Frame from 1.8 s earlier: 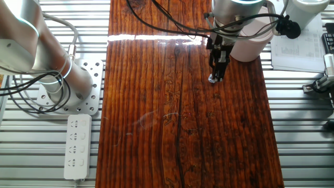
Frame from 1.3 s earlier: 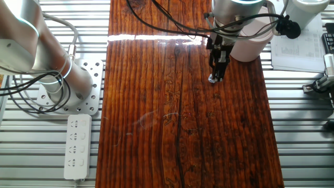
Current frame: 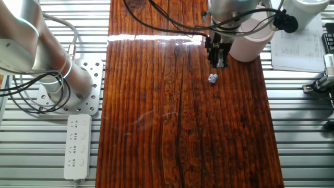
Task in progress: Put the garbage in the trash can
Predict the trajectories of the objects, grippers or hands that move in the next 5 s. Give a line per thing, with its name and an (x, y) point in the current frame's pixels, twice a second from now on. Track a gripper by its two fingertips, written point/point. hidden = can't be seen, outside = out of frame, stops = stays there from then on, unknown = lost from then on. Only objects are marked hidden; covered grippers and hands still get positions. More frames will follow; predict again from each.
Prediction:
gripper: (213, 63)/(213, 68) (214, 67)/(214, 67) (217, 72)/(217, 72) (222, 76)/(222, 76) (223, 72)/(223, 72) (225, 73)/(225, 73) (224, 73)/(224, 73) (224, 73)/(224, 73) (224, 73)/(224, 73) (223, 72)/(225, 79) (219, 71)/(222, 80)

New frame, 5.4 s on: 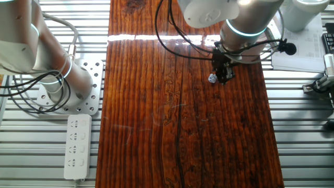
crumpled paper ball: (213, 78) (213, 78) (213, 79) (212, 78) (212, 77) (212, 75) (220, 67) (231, 61) (237, 61) (237, 61) (243, 54)
gripper: (215, 73)/(219, 82) (214, 74)/(218, 83) (214, 74)/(217, 83) (214, 77)/(216, 82) (214, 77)/(215, 81) (214, 74)/(215, 78) (222, 65)/(223, 69) (235, 58)/(237, 62) (239, 57)/(241, 61) (238, 58)/(241, 61) (243, 46)/(246, 50)

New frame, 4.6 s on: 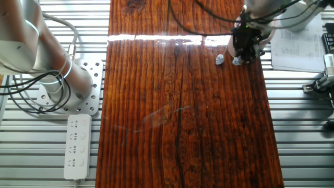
crumpled paper ball: (237, 61) (244, 52) (250, 44) (257, 36) (255, 30) (254, 30) (254, 31) (254, 32) hidden hidden hidden
gripper: (238, 57)/(241, 61) (246, 45)/(249, 48) (257, 36)/(260, 40) (257, 32)/(259, 35) (255, 27)/(257, 31) (256, 27)/(258, 31) (255, 28)/(257, 32) (253, 27)/(259, 35) (254, 26)/(260, 34) (253, 31)/(260, 40) (233, 48)/(240, 56)

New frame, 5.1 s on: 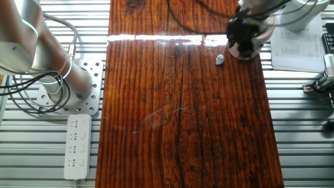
crumpled paper ball: (220, 60) (220, 60) (220, 60) (220, 60) (220, 60) (220, 60) (220, 60) (220, 60) (220, 59) (223, 54) (226, 50)
gripper: (229, 50)/(237, 58) (217, 50)/(224, 58) (216, 53)/(222, 61) (215, 52)/(221, 60) (216, 55)/(222, 63) (220, 55)/(225, 63) (219, 57)/(225, 64) (219, 57)/(224, 64) (221, 59)/(223, 63) (225, 54)/(226, 56) (228, 50)/(230, 51)

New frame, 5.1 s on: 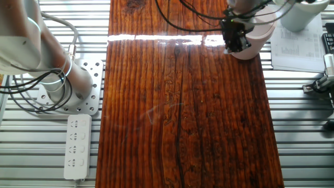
crumpled paper ball: (227, 50) (241, 41) (249, 34) (254, 31) (257, 28) (253, 29) (254, 32) hidden hidden hidden hidden
gripper: (230, 49)/(231, 51) (244, 40)/(245, 42) (251, 33)/(252, 34) (254, 30)/(255, 32) (256, 28)/(257, 30) (254, 30)/(255, 32) (254, 32)/(256, 34) (253, 28)/(257, 36) (253, 25)/(262, 38) (257, 37)/(263, 45) (251, 60)/(251, 60)

